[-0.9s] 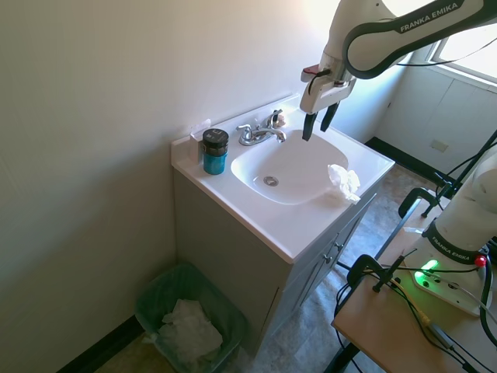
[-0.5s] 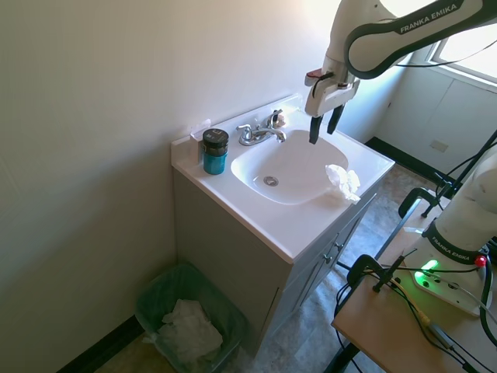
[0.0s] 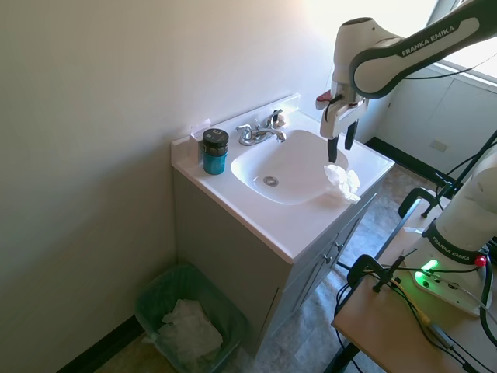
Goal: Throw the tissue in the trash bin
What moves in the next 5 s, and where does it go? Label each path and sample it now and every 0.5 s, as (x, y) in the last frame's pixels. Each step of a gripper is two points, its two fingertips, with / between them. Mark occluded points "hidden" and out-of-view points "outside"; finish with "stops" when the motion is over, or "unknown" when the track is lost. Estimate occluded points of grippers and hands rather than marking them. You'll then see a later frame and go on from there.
crumpled white tissue: (343, 182) (343, 182) (343, 182) (341, 182) (337, 181) (328, 176) (288, 167) (240, 182) (200, 219) (197, 246) (193, 309)
gripper: (348, 149)/(334, 161) (348, 171)/(335, 185) (348, 176)/(336, 190) (345, 177)/(334, 189) (342, 179)/(337, 185) (331, 174)/(331, 174) (292, 156)/(292, 156) (233, 172)/(233, 172) (197, 207)/(197, 207) (196, 216)/(196, 216) (201, 211)/(193, 221)

